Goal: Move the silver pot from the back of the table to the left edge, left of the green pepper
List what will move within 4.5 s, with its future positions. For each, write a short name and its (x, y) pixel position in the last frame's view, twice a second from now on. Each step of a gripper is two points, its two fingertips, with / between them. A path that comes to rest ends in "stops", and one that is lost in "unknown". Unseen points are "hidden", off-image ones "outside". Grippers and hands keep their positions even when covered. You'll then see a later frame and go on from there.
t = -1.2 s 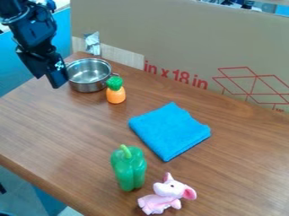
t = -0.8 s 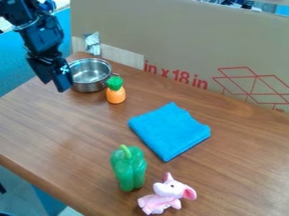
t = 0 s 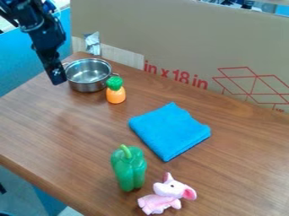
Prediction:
silver pot: (89, 75) (89, 75) (89, 75) (89, 75) (84, 76) (78, 77) (62, 85) (49, 100) (46, 120) (41, 128)
black robot gripper: (60, 83)/(55, 73) (68, 85)/(64, 75) (76, 87)/(73, 76) (83, 91)/(80, 79) (85, 92)/(82, 81) (85, 91)/(83, 83) (69, 102)/(68, 94) (53, 121)/(53, 113) (44, 141)/(45, 132) (39, 153)/(41, 139)

